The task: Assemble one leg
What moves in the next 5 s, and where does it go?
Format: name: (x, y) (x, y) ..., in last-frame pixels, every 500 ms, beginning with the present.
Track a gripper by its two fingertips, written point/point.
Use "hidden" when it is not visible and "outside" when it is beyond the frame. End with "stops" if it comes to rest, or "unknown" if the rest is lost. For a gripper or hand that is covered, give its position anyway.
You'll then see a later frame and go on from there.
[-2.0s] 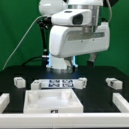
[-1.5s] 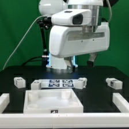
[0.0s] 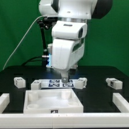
white square tabletop: (52, 102) (52, 102) (52, 102) (52, 102) (52, 102) (52, 102) (52, 102) (50, 102) (54, 102) (63, 103) (73, 103)
gripper: (65, 82)/(70, 76) (54, 84)/(58, 76) (55, 85)/(58, 77) (56, 89)/(54, 82) (54, 90)/(52, 83) (48, 98)/(48, 90) (47, 98)/(47, 91) (46, 95)/(46, 94) (46, 94)/(46, 94) (64, 95)/(64, 94) (71, 95)/(71, 95)

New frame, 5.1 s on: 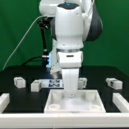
white square tabletop: (74, 103) (89, 105) (95, 105) stops
gripper: (71, 96)/(71, 95) (83, 97)/(83, 96) (86, 98)/(86, 97) (87, 101)/(85, 94) (87, 102)/(84, 94) (89, 86)/(90, 80) (88, 82)/(94, 77) (94, 79)/(108, 76) (108, 76)/(122, 73) (109, 75)/(123, 73) (110, 78)/(123, 76)

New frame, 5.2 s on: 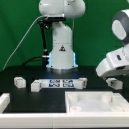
white table leg with tags: (114, 83) (114, 84) (114, 84) (113, 84) (112, 76) (110, 68) (109, 66) (110, 67) (110, 68) (111, 70) (115, 75)
gripper: (107, 79)/(120, 77) (107, 82)/(120, 80) (107, 84)/(119, 82) (110, 83)/(116, 82) (109, 81)/(115, 79) (105, 63)/(111, 61) (105, 69)/(111, 67) (99, 65)/(105, 63) (100, 67)/(107, 66) (105, 68)/(112, 67) (107, 70)/(115, 68)

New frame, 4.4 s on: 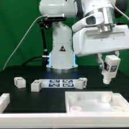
white table leg with tags: (111, 69) (114, 74) (116, 78) (111, 80) (119, 87) (120, 91) (119, 91) (118, 92) (117, 93) (118, 95) (118, 95)
gripper: (105, 68)/(112, 67) (105, 69)/(113, 68) (111, 79)/(119, 77) (105, 80)/(114, 79) (111, 85)/(120, 84) (113, 91)/(122, 89) (113, 91)/(121, 89) (112, 91)/(121, 89) (110, 93)/(119, 92) (111, 95)/(120, 94) (106, 97)/(124, 94)

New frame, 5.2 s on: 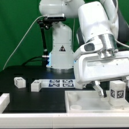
gripper: (105, 97)/(125, 93) (106, 85)/(125, 83) (110, 84)/(128, 80) (113, 88)/outside (111, 90)/outside (108, 90)/outside (112, 91)/(125, 87) (112, 91)/(122, 88) (110, 91)/(122, 90) (115, 92)/(124, 92) (108, 91)/(127, 92)

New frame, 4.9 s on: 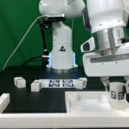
gripper: (110, 92)/(125, 92) (107, 93)/outside (111, 94)/outside (112, 95)/(127, 91) (115, 94)/(123, 92) (111, 94)/(123, 93) (111, 93)/(120, 94) (114, 93)/(119, 94) (109, 93)/(126, 95) (110, 91)/outside (102, 95)/(126, 93)

